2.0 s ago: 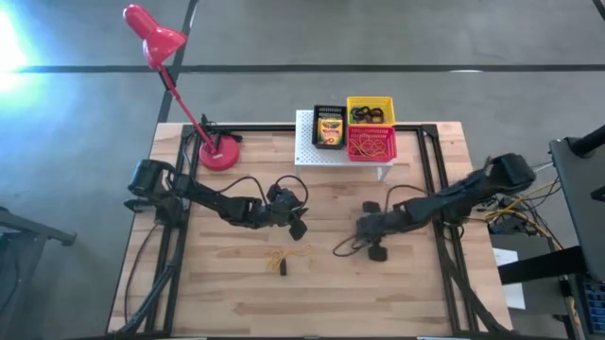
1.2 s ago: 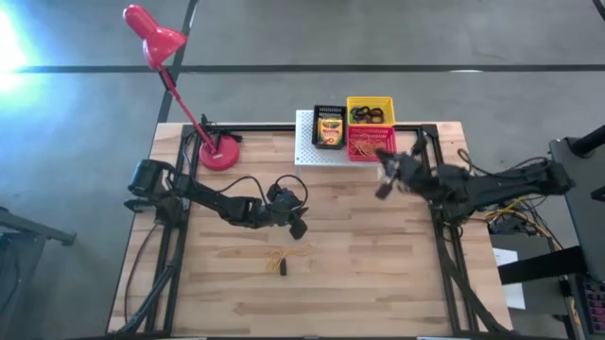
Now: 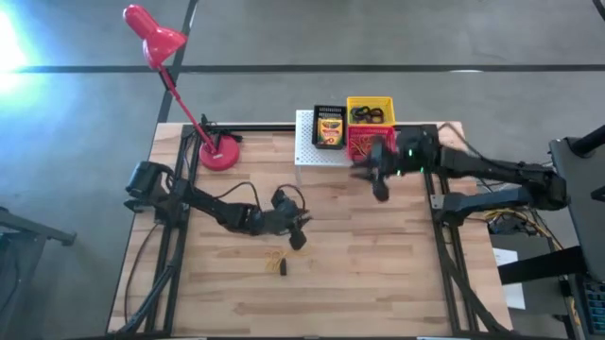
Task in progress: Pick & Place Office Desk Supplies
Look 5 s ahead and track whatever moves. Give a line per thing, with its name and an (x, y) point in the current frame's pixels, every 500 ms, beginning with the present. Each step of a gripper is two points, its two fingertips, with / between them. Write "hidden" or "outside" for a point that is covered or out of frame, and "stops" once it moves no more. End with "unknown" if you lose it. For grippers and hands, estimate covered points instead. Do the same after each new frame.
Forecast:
black hair tie: (283, 267) hidden (284, 266) (315, 230) (331, 218) (330, 224) (327, 230) (332, 227) (348, 185) (374, 141) (373, 145)
yellow rubber band: (298, 251) (293, 253) hidden (323, 222) stops
robot's left gripper: (309, 210)/(312, 216) (282, 259)/(282, 266) (284, 259)/(284, 260) (315, 219)/(316, 219) (333, 213)/(334, 216) (329, 210)/(330, 219) (313, 214)/(316, 225) (311, 214)/(315, 224) (319, 209)/(323, 220) stops
robot's right gripper: (352, 173)/(352, 167) (342, 228)/(341, 223) (330, 229)/(330, 224) (341, 233)/(341, 231) (358, 223)/(358, 222) (344, 227)/(345, 221) (327, 236)/(327, 225) (336, 230)/(336, 230) (354, 181)/(354, 181) (380, 144)/(381, 142) (364, 153)/(366, 147)

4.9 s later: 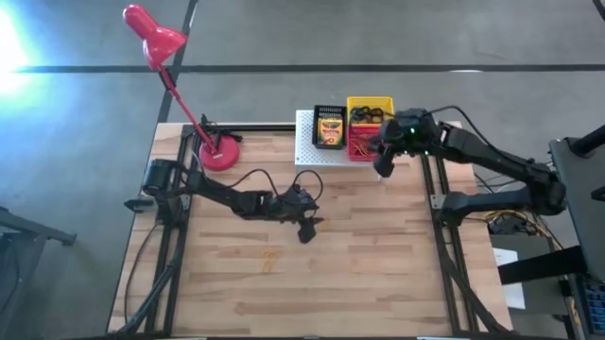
yellow rubber band: (322, 225) (322, 225) (322, 225) (322, 225) (322, 225) (322, 225) (327, 225) (336, 213) (348, 185) (360, 156) (366, 144)
robot's left gripper: (319, 208)/(324, 219) (317, 203)/(321, 215) (316, 200)/(321, 212) (316, 200)/(321, 212) (307, 203)/(313, 214) (302, 201)/(308, 212) (303, 200)/(309, 210) (302, 200)/(309, 210) (301, 198)/(308, 208) (299, 194)/(307, 204) (298, 202)/(305, 212)
robot's right gripper: (368, 146)/(370, 140) (365, 142)/(367, 138) (371, 135)/(373, 131) (367, 140)/(373, 128) (343, 210)/(339, 195) (324, 234)/(321, 221) (324, 225)/(322, 218) (342, 228)/(342, 228) (356, 175)/(356, 175) (372, 143)/(373, 141) (350, 163)/(351, 155)

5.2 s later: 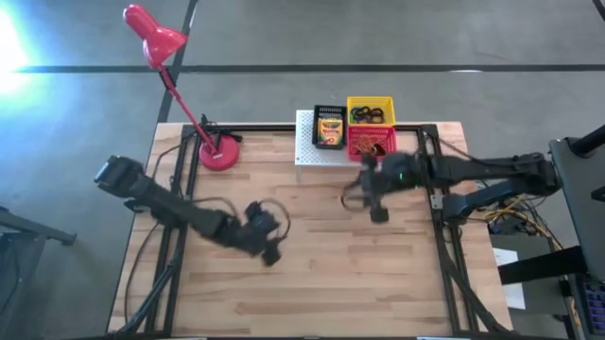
yellow rubber band: (269, 262) hidden (278, 257) hidden hidden (318, 230) (311, 229) (318, 225) (324, 221) (334, 206) (350, 177)
robot's left gripper: (284, 222)/(289, 234) (259, 262)/(265, 272) (271, 249)/(272, 251) (315, 229)/(315, 229) (328, 214)/(328, 215) (322, 225)/(322, 228) (303, 218)/(306, 225) (285, 208)/(288, 214) stops
robot's right gripper: (347, 195)/(346, 187) (343, 218)/(343, 212) (349, 214)/(349, 210) (353, 218)/(353, 214) (352, 214)/(353, 210) (333, 222)/(335, 214) (315, 236)/(316, 224) (309, 231)/(312, 219) (313, 225)/(313, 225) (334, 189)/(334, 189) (369, 138)/(369, 138)

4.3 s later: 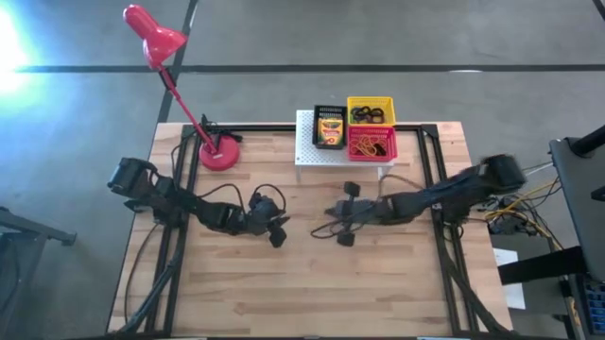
yellow rubber band: (328, 218) (343, 189) (359, 159) (365, 147) stops
robot's left gripper: (287, 212)/(290, 218) (287, 209)/(291, 215) (288, 208)/(292, 213) (297, 203)/(301, 209) (300, 203)/(304, 208) (300, 203)/(304, 209) (299, 203)/(302, 209) (298, 203)/(302, 209) (297, 204)/(301, 210) (296, 204)/(300, 210) (278, 191)/(282, 197)
robot's right gripper: (324, 213)/(324, 213) (364, 141)/(364, 141) (369, 137)/(371, 135) (371, 163)/(372, 156) (377, 195)/(376, 190) (374, 204)/(373, 198) (379, 209)/(379, 205) (387, 208)/(386, 202) (386, 217)/(384, 212) stops

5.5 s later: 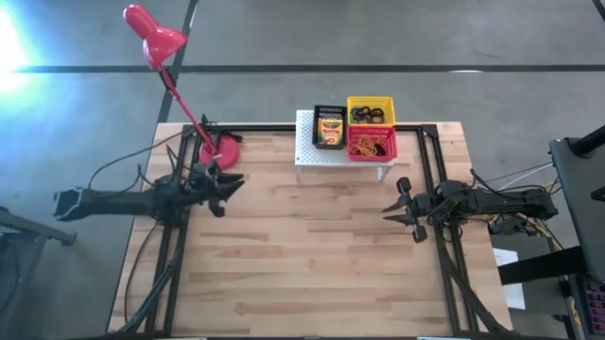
robot's left gripper: (244, 176)/(245, 182) (240, 194)/(239, 201) (239, 207)/(237, 215) (239, 207)/(237, 215) (239, 207)/(237, 215) (239, 208)/(238, 215) (239, 208)/(239, 208) stops

